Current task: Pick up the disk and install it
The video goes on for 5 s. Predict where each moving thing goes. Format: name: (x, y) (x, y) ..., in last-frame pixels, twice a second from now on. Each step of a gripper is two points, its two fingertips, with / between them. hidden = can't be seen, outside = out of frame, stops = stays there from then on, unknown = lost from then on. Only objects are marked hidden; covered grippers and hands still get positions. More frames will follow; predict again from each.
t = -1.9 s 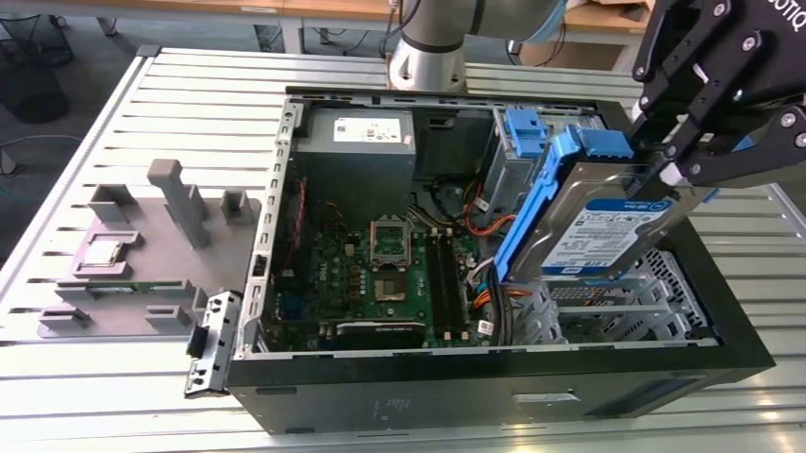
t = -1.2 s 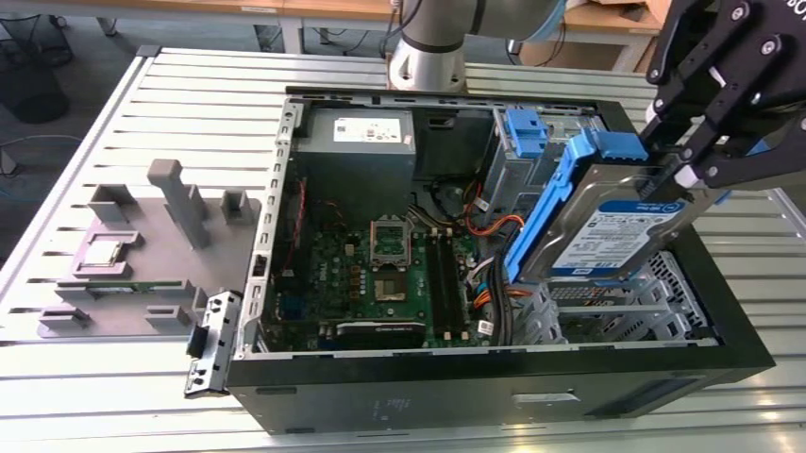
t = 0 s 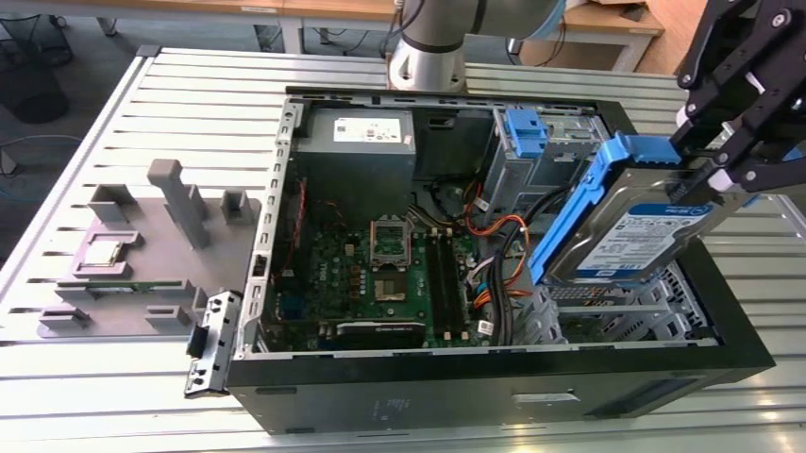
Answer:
hard disk in blue caddy: (639, 215) (651, 215) (660, 218) (665, 220) (665, 221) (665, 221) (665, 221) (667, 223) stops
gripper: (669, 164)/(685, 194) (684, 165)/(700, 195) (695, 166)/(712, 196) (696, 170)/(713, 200) (696, 172)/(713, 202) (696, 172)/(713, 202) (695, 173)/(712, 203) (698, 175)/(715, 206) (702, 178)/(717, 207) stops

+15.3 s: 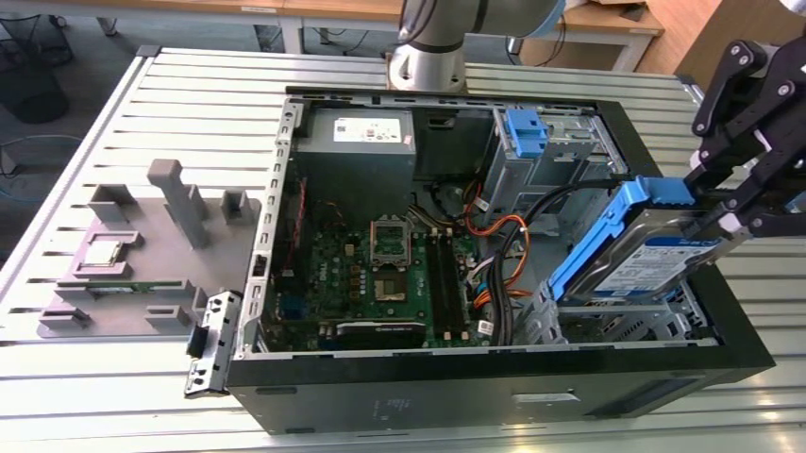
hard disk in blue caddy: (652, 243) (648, 248) (644, 253) (639, 259) (634, 266) (629, 272) (625, 277) (625, 277) (619, 283) (609, 293) (599, 303)
gripper: (683, 200)/(698, 229) (679, 205)/(693, 235) (673, 213)/(686, 242) (667, 221)/(680, 250) (661, 228)/(673, 257) (655, 236)/(667, 264) (651, 241)/(663, 269) stops

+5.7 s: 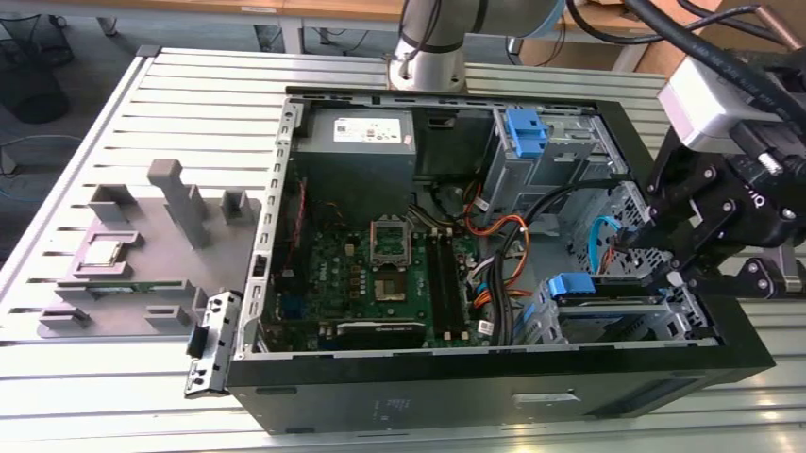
gripper: (642, 246)/(656, 282) (635, 252)/(649, 288) (629, 258)/(642, 293) (628, 259)/(641, 294) (628, 259)/(641, 294) (628, 259)/(641, 294) (633, 273)/(635, 281) (634, 277)/(634, 277) (634, 277)/(634, 277) (632, 279)/(633, 280) (630, 283)/(630, 284)

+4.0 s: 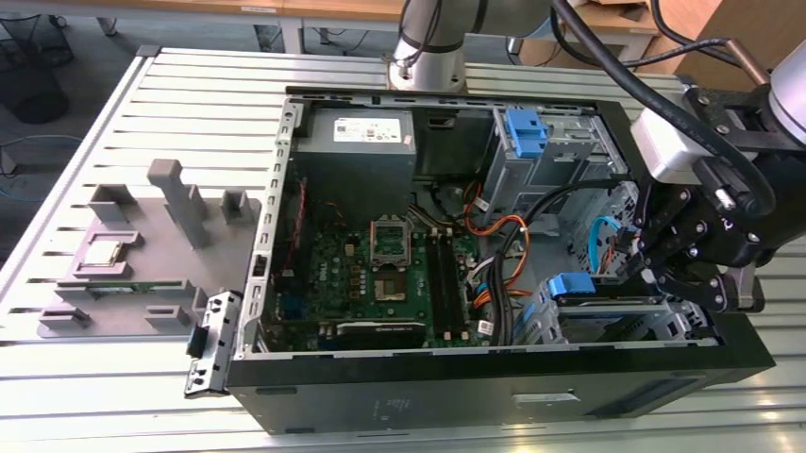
gripper: (634, 277)/(634, 277) (632, 279)/(633, 280) (630, 283)/(630, 284) (627, 284)/(627, 285) (624, 287)/(625, 287) (622, 291)/(622, 292) (620, 291)/(621, 291) (618, 289)/(619, 290) stops

